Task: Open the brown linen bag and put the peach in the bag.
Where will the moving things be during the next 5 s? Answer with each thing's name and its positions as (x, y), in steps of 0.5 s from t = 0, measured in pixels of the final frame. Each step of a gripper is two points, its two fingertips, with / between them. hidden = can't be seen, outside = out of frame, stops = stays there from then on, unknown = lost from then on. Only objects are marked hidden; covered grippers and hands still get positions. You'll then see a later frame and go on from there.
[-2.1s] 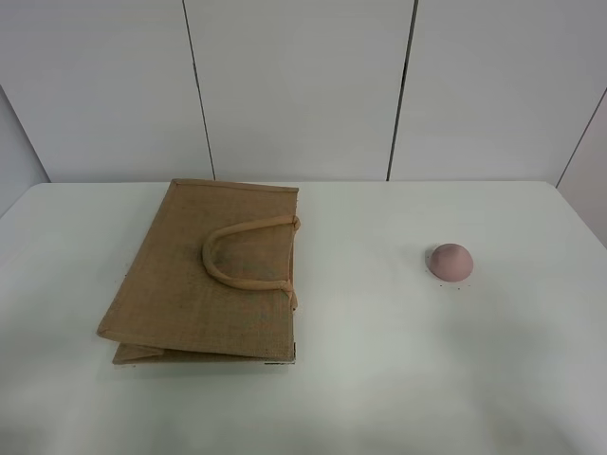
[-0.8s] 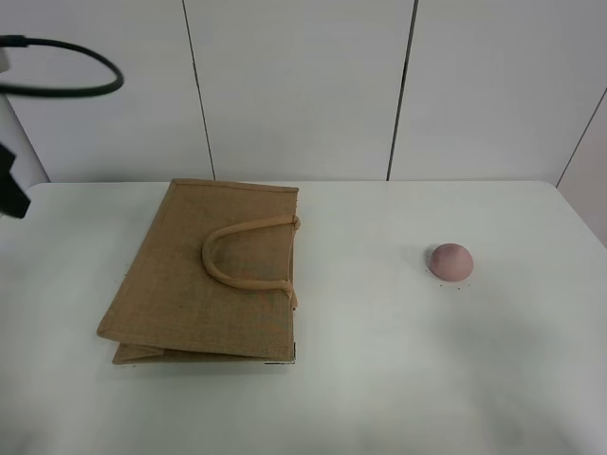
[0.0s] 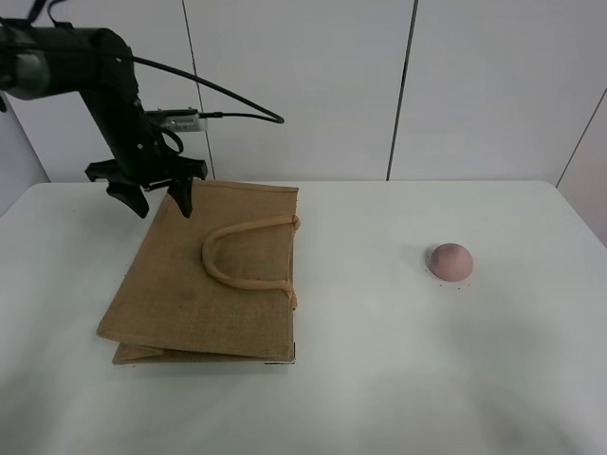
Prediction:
brown linen bag: (212, 273) (213, 274) (213, 274) (213, 275) (212, 274) (210, 268) (206, 245) (219, 232) (231, 224) stops
left gripper: (143, 217)/(188, 217) (159, 234)/(201, 234) (174, 251)/(213, 251) (190, 269)/(226, 269) (199, 259)/(212, 259) (194, 180)/(202, 180) (163, 83)/(172, 85) (147, 50)/(157, 52) (138, 34)/(149, 36) stops
right gripper: outside outside outside outside outside outside outside outside outside (482, 239)/(553, 239) (426, 254)/(481, 251)

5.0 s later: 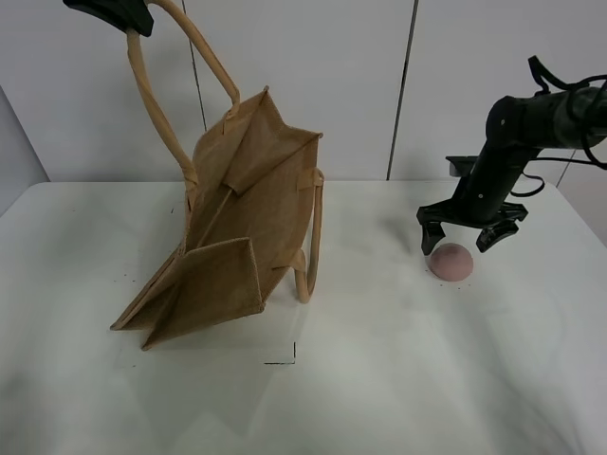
pink peach: (451, 263) (452, 263) (453, 225) (406, 134) (309, 136) (240, 194) (219, 224) (211, 237) stops
right gripper: (426, 254)/(481, 251) (433, 268)/(473, 265) (451, 230)/(465, 224) (403, 143)/(419, 134) (306, 146)/(322, 137) (235, 201)/(250, 193) (217, 223)/(244, 211) (244, 209)/(291, 194) (322, 183)/(374, 171) (399, 159)/(455, 151) (455, 162)/(516, 158)

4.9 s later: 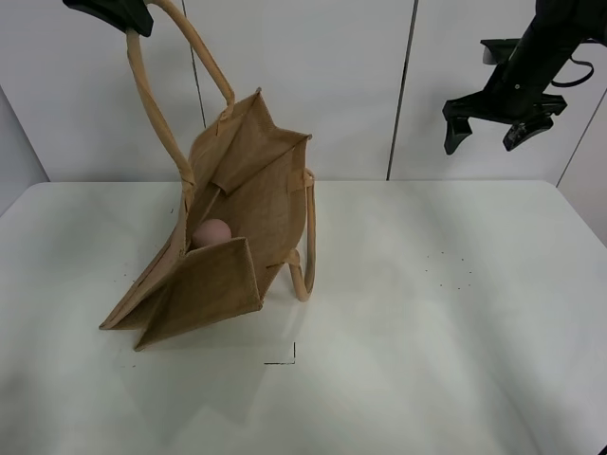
brown linen bag: (223, 226) (223, 226) (223, 226) (223, 226) (230, 240) (232, 251) (256, 257) (270, 270) (278, 277) stops
left gripper: (138, 34)/(149, 36) (138, 34)/(149, 36) (138, 34)/(149, 36) (138, 35)/(149, 37) (172, 80)/(182, 82) (231, 164)/(240, 164) (236, 197)/(252, 196) (212, 180)/(243, 182) (153, 170)/(193, 173) (93, 171)/(137, 170) (53, 193)/(105, 191)
right gripper: (449, 155)/(507, 151) (477, 187)/(544, 183) outside outside outside outside outside outside outside outside outside

